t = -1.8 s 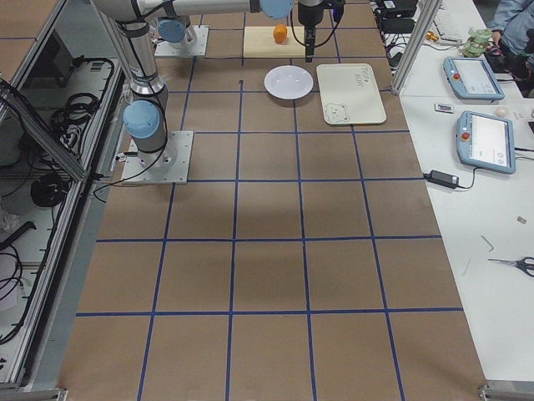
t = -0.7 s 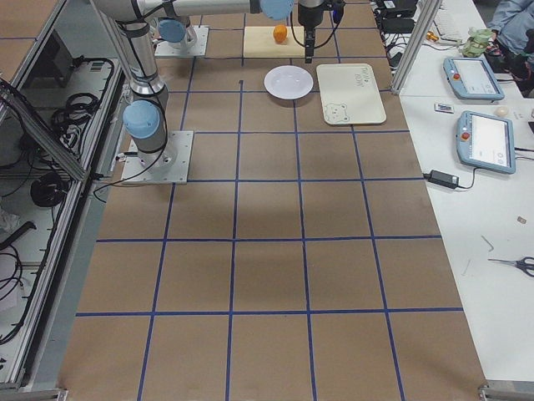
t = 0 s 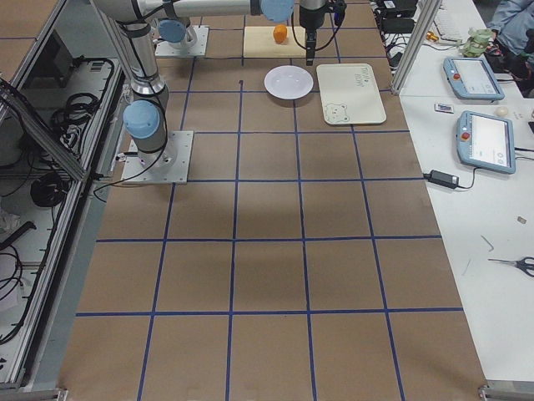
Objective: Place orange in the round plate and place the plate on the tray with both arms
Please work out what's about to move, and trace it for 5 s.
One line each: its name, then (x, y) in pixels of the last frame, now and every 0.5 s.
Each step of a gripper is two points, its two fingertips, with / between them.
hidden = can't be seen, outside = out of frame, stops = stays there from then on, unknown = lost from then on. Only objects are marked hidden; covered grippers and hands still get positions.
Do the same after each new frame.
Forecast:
orange: (280, 33) (280, 33) (280, 33) (280, 33) (280, 33) (280, 33) (280, 33) (280, 33) (283, 29) (287, 33) (290, 50)
robot's left gripper: outside outside outside outside outside (280, 4)/(285, 14) (277, 16)/(283, 26) (277, 28)/(282, 38) (281, 29)/(285, 37) (288, 24)/(295, 32) (295, 45)/(304, 51)

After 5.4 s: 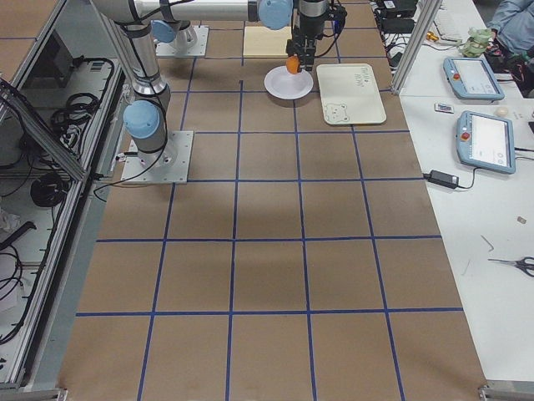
orange: (293, 64) (294, 79) (289, 76) (290, 79) (290, 81) (290, 82) hidden hidden hidden hidden hidden
white round plate: (289, 82) (289, 82) (289, 82) (289, 82) (289, 82) (289, 82) (289, 82) (289, 82) (290, 81) (292, 80) (310, 81)
robot's left gripper: (290, 63)/(299, 70) (290, 66)/(299, 74) (302, 40)/(309, 49) (305, 17)/(312, 25) (305, 3)/(312, 11) outside/(301, 4) outside outside stops
robot's right gripper: (310, 52)/(309, 70) (312, 54)/(310, 72) (313, 58)/(311, 77) (319, 66)/(316, 86) (305, 74)/(303, 93) (297, 80)/(295, 99) (293, 85)/(290, 103) (290, 87)/(288, 102) (289, 91)/(288, 97) (292, 91)/(292, 93) (305, 83)/(305, 85)

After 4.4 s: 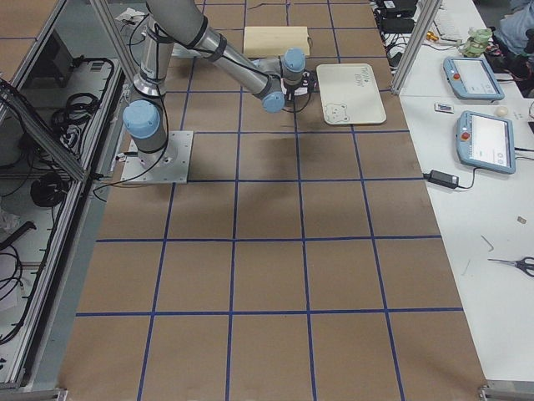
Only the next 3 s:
white round plate: (290, 79) (308, 81) (326, 83) (344, 84) (347, 87) (350, 89) (351, 90)
robot's right gripper: (291, 92)/(290, 94) (303, 84)/(303, 85) (330, 82)/(330, 83) (347, 95)/(347, 96) (348, 97)/(347, 101) (353, 88)/(348, 106) (335, 70)/(334, 88)

